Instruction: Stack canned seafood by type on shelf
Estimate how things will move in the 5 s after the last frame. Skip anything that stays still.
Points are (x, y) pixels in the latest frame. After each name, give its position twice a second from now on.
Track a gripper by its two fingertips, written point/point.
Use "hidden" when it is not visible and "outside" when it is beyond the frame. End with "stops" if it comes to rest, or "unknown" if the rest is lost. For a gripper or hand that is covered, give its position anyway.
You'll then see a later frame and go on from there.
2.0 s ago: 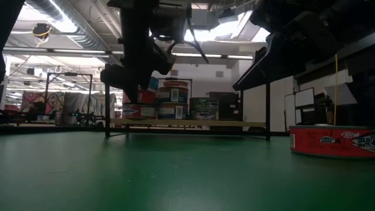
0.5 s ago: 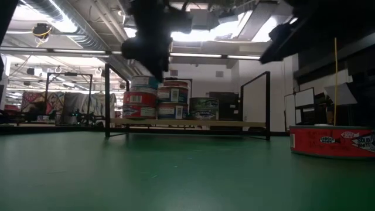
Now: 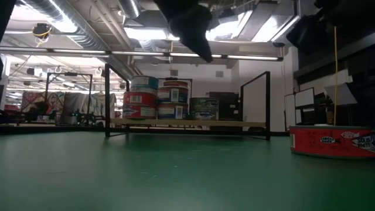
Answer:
red tuna can: (336, 142) (336, 142) (327, 141) (317, 141) (306, 140) (295, 139) (287, 139) (274, 137) (250, 129) (234, 122) (223, 116)
robot's left gripper: (203, 55)/(208, 62) (214, 53)/(220, 56) (214, 53)/(220, 56) (214, 53)/(220, 56) (214, 53)/(220, 56) (214, 53)/(220, 56) (214, 52)/(220, 55) (220, 41)/(220, 46) (220, 29)/(217, 31) (223, 58)/(217, 68) (211, 74)/(203, 86)
robot's right gripper: (336, 14)/(299, 45) outside/(363, 87) outside/(358, 122) outside/(335, 129) (367, 137)/(329, 127) (342, 147)/(321, 138) (315, 133)/(313, 132) (293, 129)/(292, 129) (257, 114)/(257, 114) (236, 103)/(236, 103) (225, 97)/(225, 97)

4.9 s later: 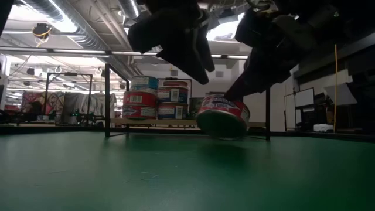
red tuna can: (223, 117) (221, 115) (218, 113) (215, 112) (186, 80) (159, 58) (141, 77) (137, 82) (138, 83) (140, 84) (141, 85)
robot's left gripper: (213, 70)/(205, 81) (210, 92)/(202, 108) (215, 102)/(209, 118) (213, 106)/(209, 115) (188, 85)/(183, 92) (157, 52)/(154, 58) (139, 71)/(137, 77) (138, 80)/(136, 88) (136, 84)/(133, 93) (144, 80)/(139, 89) (142, 85)/(135, 93)
robot's right gripper: (226, 97)/(226, 97) (223, 95)/(223, 95) (221, 91)/(221, 91) (220, 86)/(219, 89) (233, 75)/(229, 82) (262, 17)/(256, 27) outside outside outside outside outside

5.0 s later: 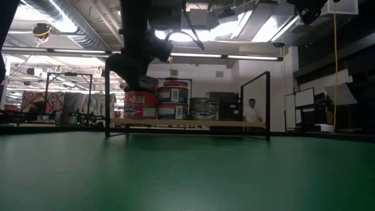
robot's left gripper: (142, 85)/(135, 93) (142, 87)/(133, 94) (145, 85)/(135, 90) (141, 85)/(131, 88) (142, 85)/(133, 89) (142, 85)/(138, 90) (147, 85)/(143, 90) stops
robot's right gripper: outside outside outside outside/(286, 1) outside/(286, 1) outside/(286, 1) outside/(286, 1) (305, 3)/(297, 13) (306, 39)/(298, 47) (305, 53)/(298, 61) (305, 59)/(298, 66)

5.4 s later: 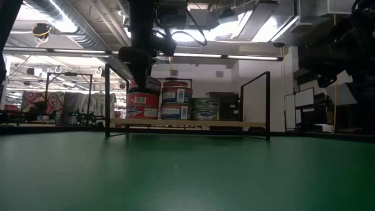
robot's left gripper: (147, 86)/(143, 90) (146, 87)/(142, 91) (145, 88)/(142, 91) (146, 88)/(144, 91) (152, 75)/(150, 77) (155, 30)/(154, 27) (121, 51)/(119, 46) (108, 55)/(100, 47) (101, 57)/(93, 50) (104, 54)/(96, 49) (104, 57)/(97, 51)

